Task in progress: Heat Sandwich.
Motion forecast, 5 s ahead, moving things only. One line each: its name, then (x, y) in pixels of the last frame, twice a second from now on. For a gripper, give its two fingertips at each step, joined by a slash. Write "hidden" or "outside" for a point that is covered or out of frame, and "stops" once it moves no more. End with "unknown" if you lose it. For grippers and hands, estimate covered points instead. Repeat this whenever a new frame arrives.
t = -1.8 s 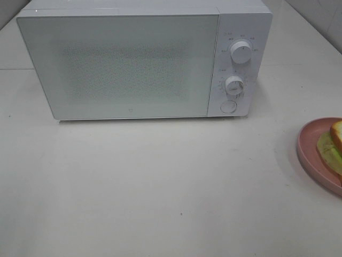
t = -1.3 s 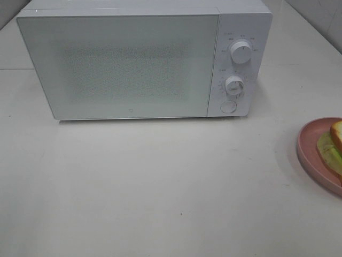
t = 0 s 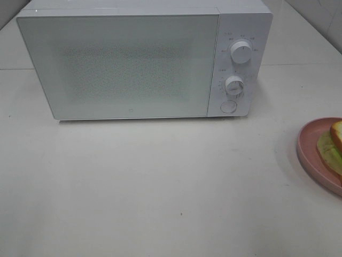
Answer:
black robot gripper: outside outside outside (328, 67)/(331, 67) (305, 81)/(308, 81) (284, 93)/(287, 93) (258, 117)/(261, 117) (249, 128)/(252, 129) (249, 128)/(252, 129) (249, 127)/(251, 130) (248, 130)/(248, 133)

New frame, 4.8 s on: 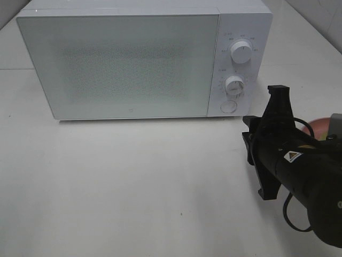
white microwave door: (125, 67) (125, 67) (125, 67) (125, 67) (125, 67) (125, 67) (125, 67) (125, 67) (125, 67) (105, 96) (78, 114)
black robot gripper: (250, 127)/(250, 131) (246, 134)/(246, 138) (249, 127)/(249, 130) (236, 114)/(236, 117) (230, 108)/(230, 111) (229, 106)/(229, 109) (229, 105)/(229, 109) (230, 105)/(230, 108) (228, 104)/(228, 108) stops

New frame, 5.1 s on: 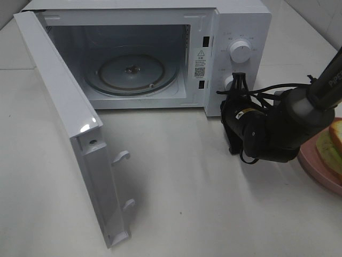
black robot gripper: (227, 104)/(227, 108) (227, 104)/(227, 108) (227, 104)/(227, 108) (227, 104)/(227, 108) (230, 107)/(231, 110) (235, 130)/(238, 132) (247, 150)/(252, 152) (282, 144)/(289, 144) (309, 141)/(323, 137) (298, 149)/(338, 137) (289, 161)/(332, 149)

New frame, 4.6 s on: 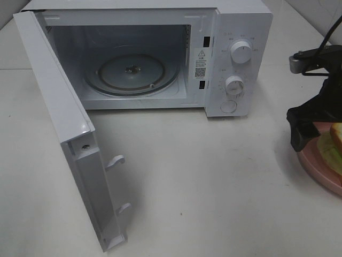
pink plate with sandwich: (341, 155) (341, 155) (341, 155) (341, 155) (341, 155) (341, 155) (341, 155) (341, 154) (341, 149) (341, 147) (341, 152)
black robot gripper: (297, 152)/(338, 139) (287, 163)/(330, 151) (280, 172)/(323, 160) (278, 175)/(319, 163) (291, 172)/(312, 163) (300, 170)/(309, 164) (304, 170)/(310, 164) (306, 170)/(312, 164) (310, 169)/(316, 163) (314, 173)/(319, 167) (316, 185)/(321, 178)

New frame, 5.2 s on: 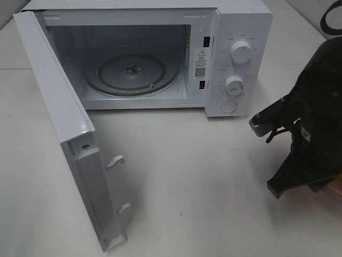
pink plate with sandwich: (341, 156) (331, 167) (311, 174) (286, 163) (259, 152) (227, 147) (206, 146) (197, 143) (191, 140) (186, 136) (180, 131)
black robot gripper: (315, 191)/(321, 183) (310, 201)/(315, 193) (300, 215)/(303, 207) (285, 207)/(287, 199) (266, 197)/(267, 188) (244, 190)/(243, 182) (231, 186)/(229, 179) (228, 180)/(226, 173) (227, 173)/(225, 166) (226, 165)/(224, 159) (222, 159)/(220, 153)

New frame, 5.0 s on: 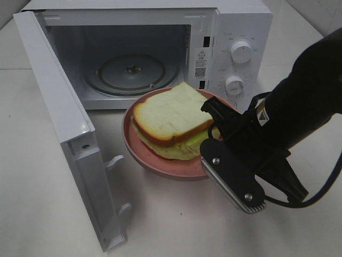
pink plate with sandwich: (180, 131) (162, 115) (150, 106) (142, 99) (134, 89) (130, 80) (133, 74) (130, 69) (129, 68) (130, 70) (130, 72)
black robot gripper: (222, 159)/(220, 153) (199, 141)/(197, 134) (182, 130)/(180, 124) (169, 123)/(167, 117) (155, 112)/(153, 107) (146, 103)/(145, 98) (144, 96)/(143, 92) (138, 91)/(138, 86) (136, 91)/(135, 86) (136, 91)/(136, 87) (137, 95)/(136, 86)

